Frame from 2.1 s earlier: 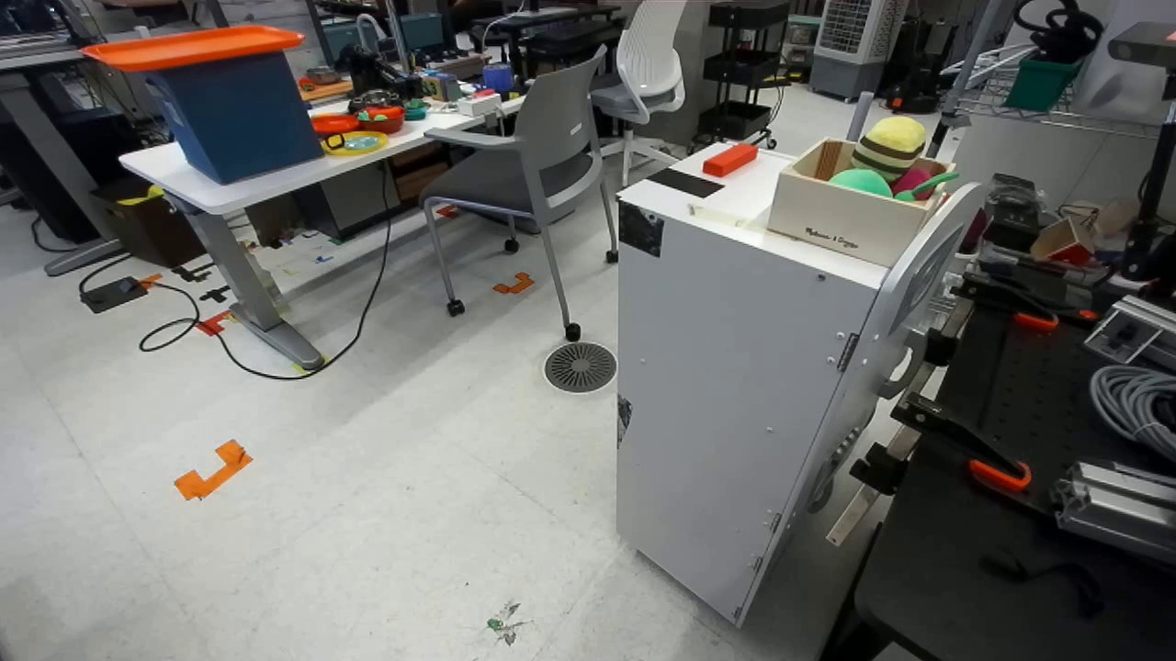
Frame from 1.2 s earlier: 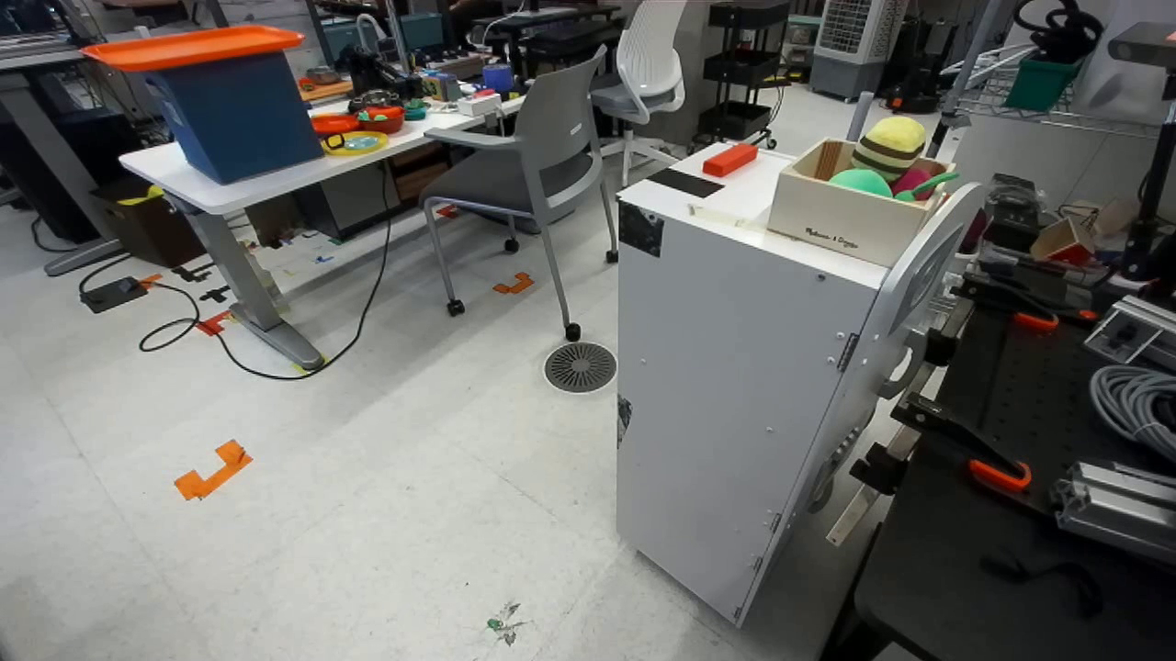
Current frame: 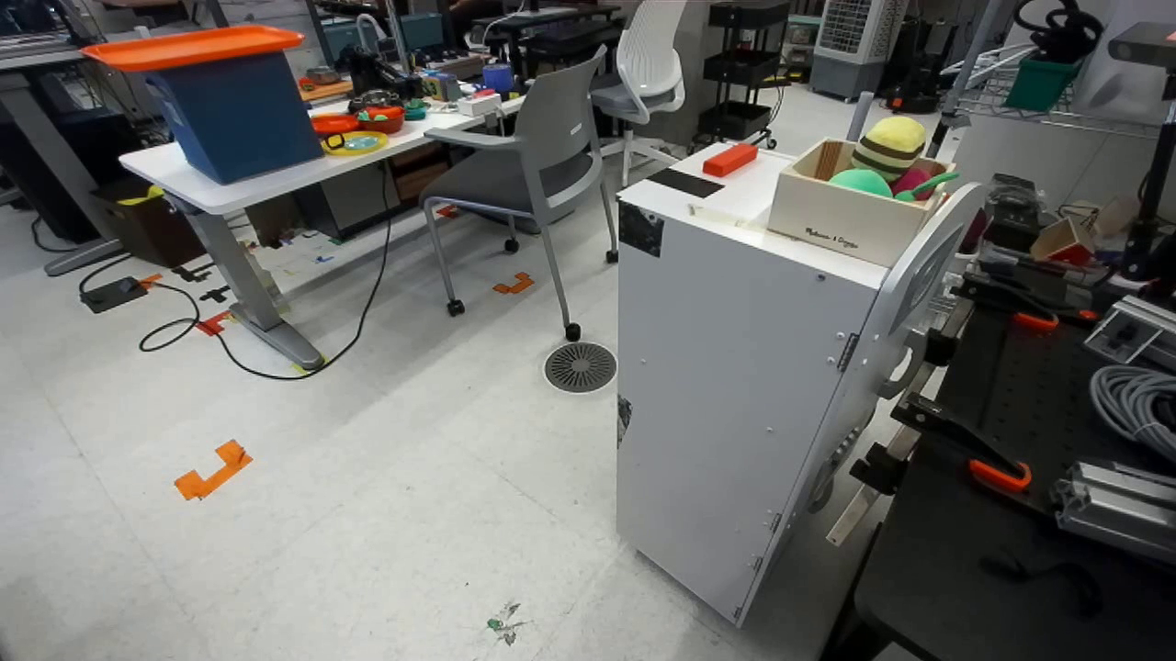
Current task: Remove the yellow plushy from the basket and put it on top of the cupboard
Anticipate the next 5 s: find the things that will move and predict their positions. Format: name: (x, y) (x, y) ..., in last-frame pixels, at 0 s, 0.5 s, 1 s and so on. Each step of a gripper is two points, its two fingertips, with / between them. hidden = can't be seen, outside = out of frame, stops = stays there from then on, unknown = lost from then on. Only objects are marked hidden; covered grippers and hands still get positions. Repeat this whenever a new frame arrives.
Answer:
gripper: outside outside outside outside outside outside outside outside/(929, 18) (948, 6)/(935, 26) (946, 32)/(933, 55) (939, 46)/(933, 73)

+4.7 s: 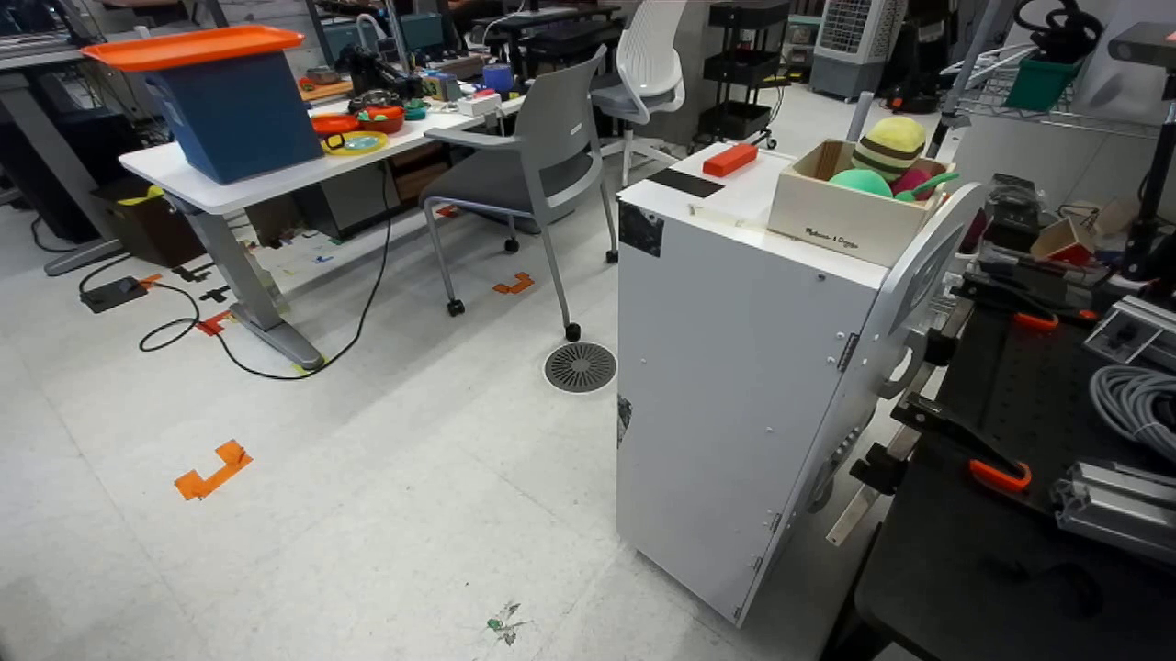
gripper: (945, 44)/(934, 68) (933, 50)/(930, 80) (917, 75)/(922, 111) (915, 84)/(926, 123) (894, 84)/(910, 121) (892, 85)/(910, 120) (903, 98)/(932, 127) (905, 106)/(931, 135) (899, 117)/(918, 148) (898, 132)/(911, 158) (899, 145)/(902, 152)

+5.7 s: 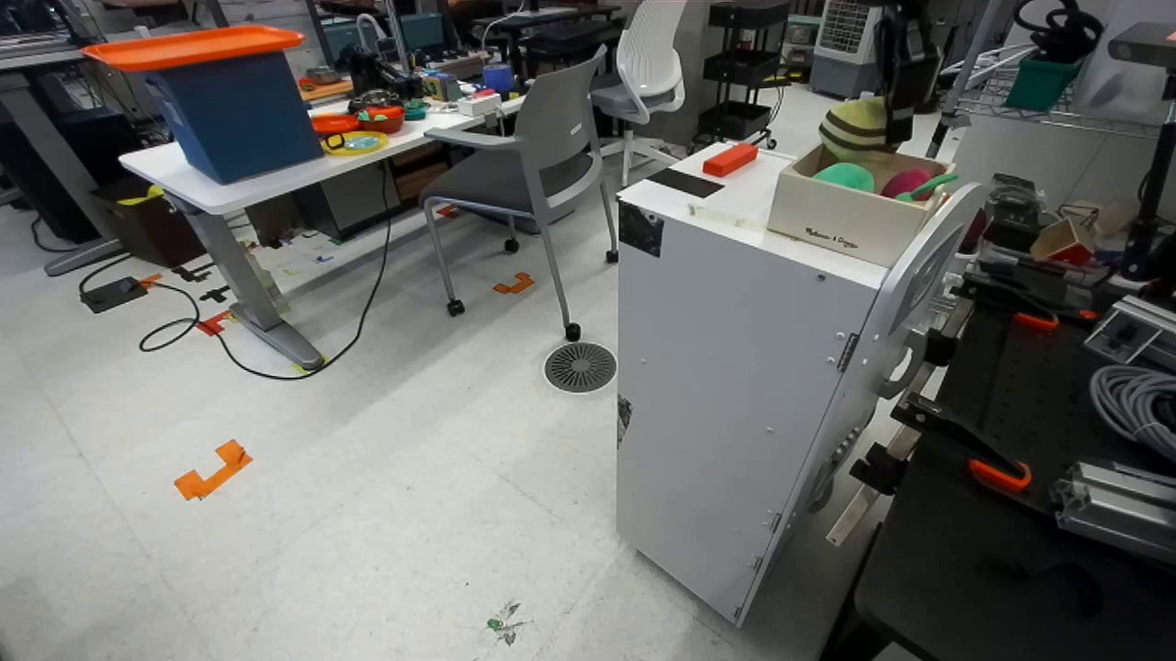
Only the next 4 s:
yellow striped plushy: (858, 130) (843, 96) (828, 97) (816, 114) (807, 131) (798, 147) stops
gripper: (896, 135)/(898, 138) (880, 98)/(881, 101) (866, 109)/(864, 112) (850, 115)/(848, 118) (851, 99)/(837, 119) (848, 79)/(825, 112) (849, 71)/(829, 106) (853, 78)/(838, 117) (853, 78)/(838, 117)

